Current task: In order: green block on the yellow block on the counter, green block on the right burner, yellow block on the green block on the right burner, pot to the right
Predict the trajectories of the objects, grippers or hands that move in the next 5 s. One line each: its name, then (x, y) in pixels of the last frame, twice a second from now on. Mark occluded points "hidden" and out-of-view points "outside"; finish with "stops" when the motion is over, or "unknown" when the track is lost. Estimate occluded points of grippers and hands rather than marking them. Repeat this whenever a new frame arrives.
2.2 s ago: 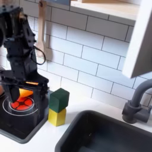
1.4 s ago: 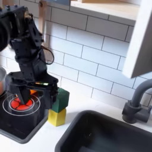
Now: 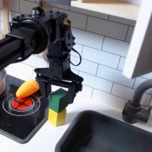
green block: (59, 100) (59, 100) (58, 100) (58, 100) (57, 100) (49, 91) (39, 90) (27, 103) (20, 111) (18, 112) (18, 113)
gripper: (60, 93) (59, 94) (57, 97) (56, 99) (56, 98) (50, 87) (38, 88) (25, 102) (15, 113) (14, 114) (13, 112)

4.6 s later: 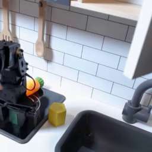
gripper: (14, 115) (12, 110) (20, 95) (31, 102) (39, 108) (43, 108) (52, 104) (58, 103) (56, 104) (55, 107) (54, 111)

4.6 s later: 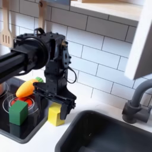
yellow block: (57, 114) (57, 114) (58, 113) (58, 113) (58, 113) (58, 113) (58, 113) (58, 110) (54, 101) (46, 90) (32, 90)
gripper: (54, 109) (54, 111) (55, 109) (56, 109) (56, 112) (56, 116) (57, 115) (56, 112) (53, 101) (45, 91) (32, 91)

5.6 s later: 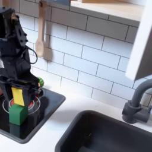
yellow block: (21, 94) (19, 98) (18, 98) (18, 99) (20, 100) (21, 99) (22, 99) (22, 98) stops
gripper: (20, 95) (17, 100) (17, 98) (16, 101) (19, 101) (20, 101) (19, 102) (23, 91) (22, 87) (25, 81) (22, 74)

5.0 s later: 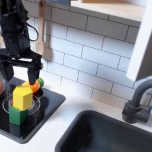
metal pot: (2, 81) (2, 81) (2, 81) (2, 81) (2, 81) (2, 81) (2, 81) (1, 81) (2, 82) (3, 82) (4, 84)
gripper: (22, 74) (16, 75) (7, 71) outside outside outside outside outside outside outside outside

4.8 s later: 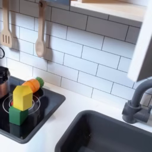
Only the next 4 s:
metal pot: (3, 83) (5, 86) (6, 88) (7, 89) stops
toy carrot: (29, 88) (29, 88) (31, 88) (32, 89) stops

